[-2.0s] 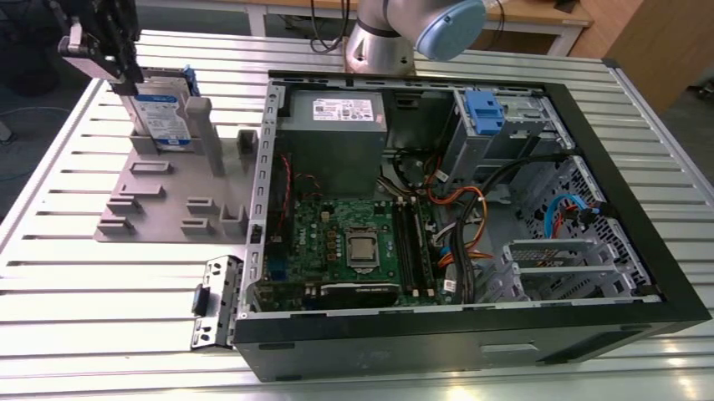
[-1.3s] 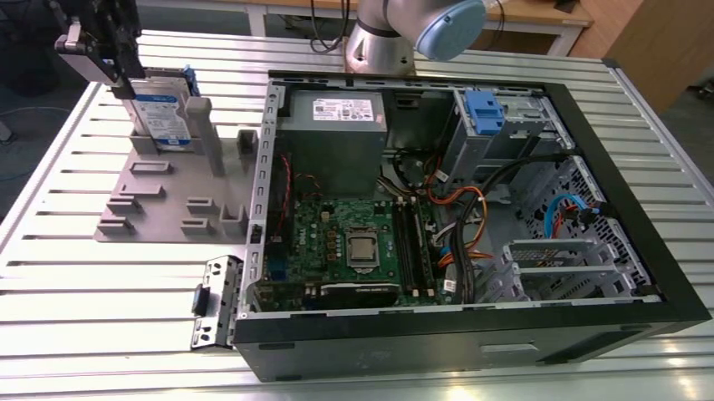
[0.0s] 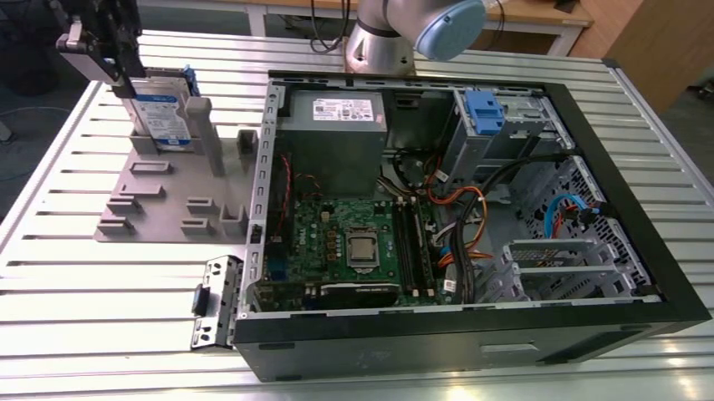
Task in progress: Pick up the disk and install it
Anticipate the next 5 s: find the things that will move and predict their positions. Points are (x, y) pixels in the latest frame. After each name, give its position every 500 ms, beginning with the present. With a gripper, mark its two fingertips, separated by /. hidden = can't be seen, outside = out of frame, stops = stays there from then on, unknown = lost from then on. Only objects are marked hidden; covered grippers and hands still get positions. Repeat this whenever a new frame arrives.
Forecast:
gripper: (138, 77)/(128, 96) (138, 75)/(129, 94) (139, 74)/(130, 93) (140, 73)/(130, 92) (140, 73)/(130, 92) (139, 71)/(130, 89) (137, 66)/(128, 84) (139, 60)/(129, 78) (140, 58)/(131, 76) (142, 62)/(133, 79) (144, 67)/(136, 84)

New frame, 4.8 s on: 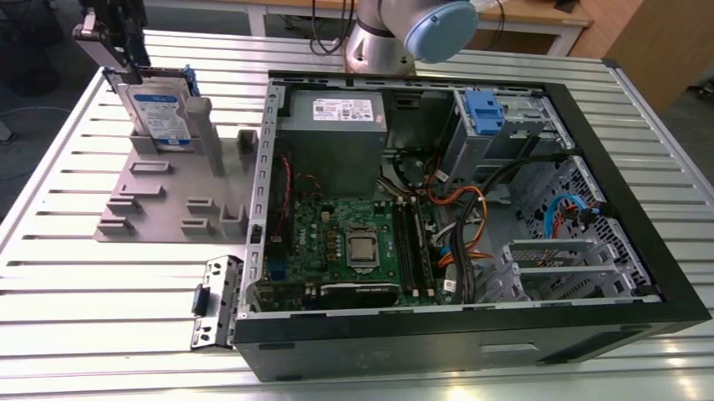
gripper: (143, 65)/(135, 82) (146, 70)/(137, 87) (148, 76)/(140, 93) (150, 81)/(142, 98) (152, 85)/(144, 102) stops

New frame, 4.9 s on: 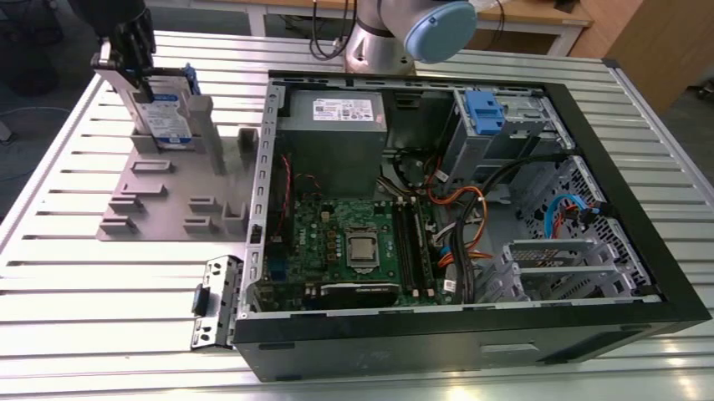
hard disk in blue caddy: (161, 107) (159, 105) (158, 102) (157, 100) (156, 98) (155, 95) (154, 93) (153, 91) (152, 89) stops
gripper: (152, 88)/(146, 100) (150, 86)/(145, 98) (149, 83)/(144, 95) (148, 81)/(142, 93) (147, 78)/(141, 90) (146, 76)/(140, 88) (145, 73)/(139, 86) (144, 71)/(138, 83) (143, 69)/(137, 81) stops

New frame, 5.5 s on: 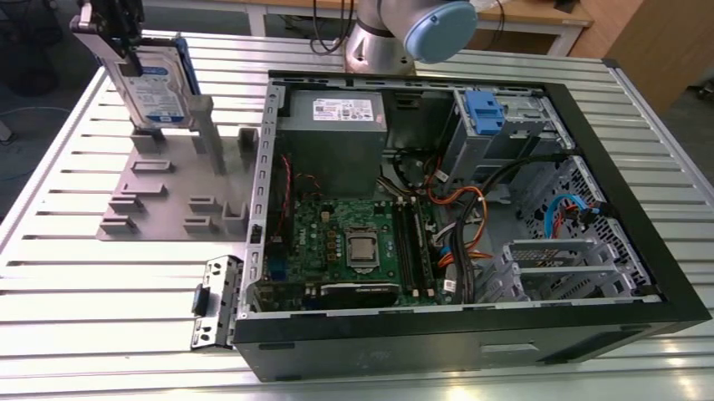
hard disk in blue caddy: (151, 82) (150, 80) (149, 78) (148, 76) (148, 73) (146, 70) (145, 67) (144, 64) (144, 62) stops
gripper: (140, 62)/(134, 74) (139, 59)/(132, 72) (138, 57)/(131, 69) (137, 55)/(130, 67) (135, 51)/(129, 64) (134, 48)/(127, 60) (132, 45)/(126, 57) (131, 41)/(124, 53) (129, 38)/(122, 50) (128, 34)/(121, 47) (126, 31)/(119, 43)

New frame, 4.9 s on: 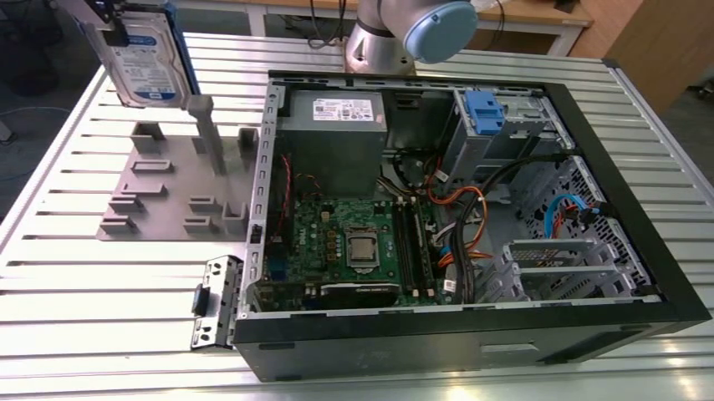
hard disk in blue caddy: (143, 57) (142, 54) (141, 51) (140, 48) (138, 44) (136, 40) (134, 36) (133, 34) (132, 31) stops
gripper: (127, 32)/(119, 44) (125, 29)/(118, 41) (124, 25)/(117, 38) (122, 22)/(115, 34) (120, 16)/(112, 28) (117, 11)/(109, 22) (115, 6)/(107, 18) (113, 1)/(105, 13) outside/(103, 8) outside/(100, 4) outside

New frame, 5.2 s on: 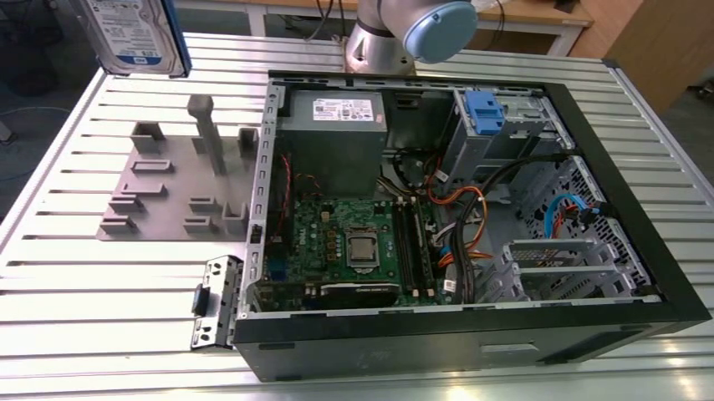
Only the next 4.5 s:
hard disk in blue caddy: (131, 26) (129, 23) (128, 20) (128, 18) (127, 15) (126, 13) (125, 11) (124, 9) stops

